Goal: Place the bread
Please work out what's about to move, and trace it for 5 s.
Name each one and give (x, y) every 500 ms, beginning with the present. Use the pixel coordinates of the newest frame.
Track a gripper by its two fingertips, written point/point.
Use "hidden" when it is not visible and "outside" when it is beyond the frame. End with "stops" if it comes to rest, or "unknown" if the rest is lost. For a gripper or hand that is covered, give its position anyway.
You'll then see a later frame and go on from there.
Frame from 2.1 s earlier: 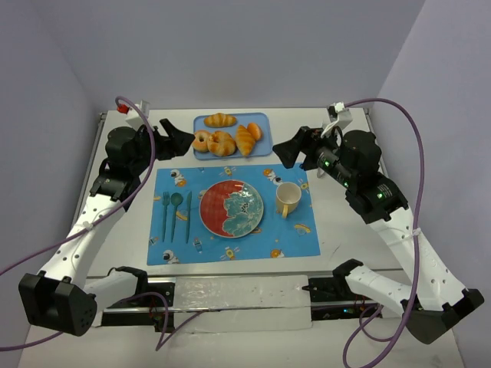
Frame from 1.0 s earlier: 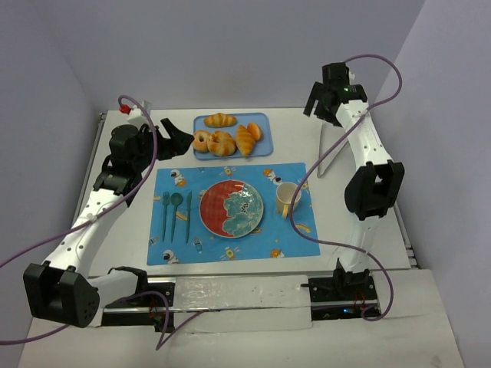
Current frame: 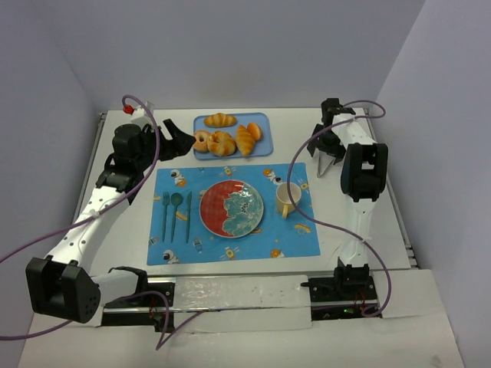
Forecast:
metal tongs: (330, 150) (330, 150) (330, 150) (331, 141) (328, 117) (300, 113) (274, 126) (261, 134) (255, 140) (252, 142) (251, 146)
robot's right gripper: (314, 157)/(334, 164) (318, 159)/(337, 167) (321, 160)/(331, 164) (324, 157)/(330, 160) (324, 128)/(331, 131) (297, 122)/(307, 124) (274, 133)/(287, 135) (260, 143)/(273, 143) (252, 151)/(266, 150) (250, 153)/(264, 152) (247, 158)/(261, 158)

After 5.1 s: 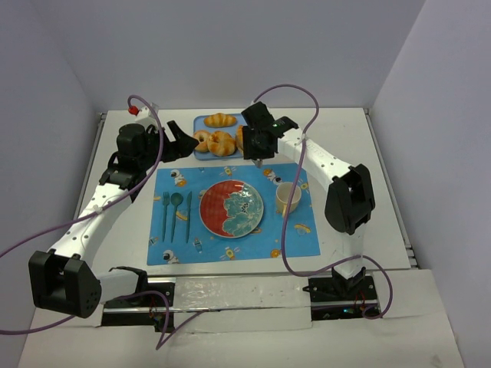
large striped croissant: (244, 140) (244, 138) (242, 134) (235, 158) (229, 194) (231, 207) (229, 210) stops
metal tongs: (251, 146) (251, 145) (254, 148) (256, 178) (255, 212) (257, 224) (256, 224) (258, 214) (281, 180) (321, 135) (336, 125)
robot's right gripper: (248, 158)/(260, 157) (250, 159)/(258, 158) (254, 154)/(262, 154) (259, 184)/(267, 182) (258, 221)/(266, 218) (260, 232)/(267, 229) (257, 235)/(268, 229) (258, 233)/(271, 227) (276, 192)/(292, 190) (316, 133)/(331, 138) (326, 140)/(338, 146)

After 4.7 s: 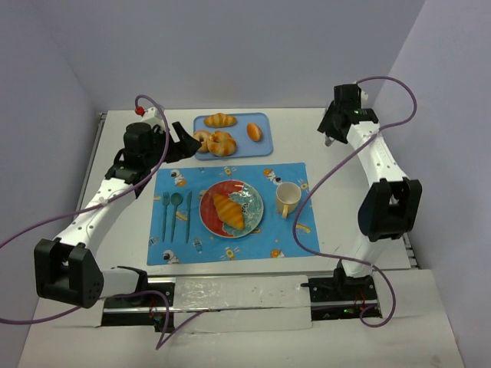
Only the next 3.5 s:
metal tongs: (333, 123) (338, 126) (334, 137) (332, 143) stops
robot's right gripper: (324, 132)/(337, 138) (325, 138)/(337, 144) (323, 146)/(336, 152) (321, 148)/(336, 156) (321, 125)/(337, 134) (267, 133)/(291, 134) (252, 159)/(274, 155) (253, 160)/(274, 155)

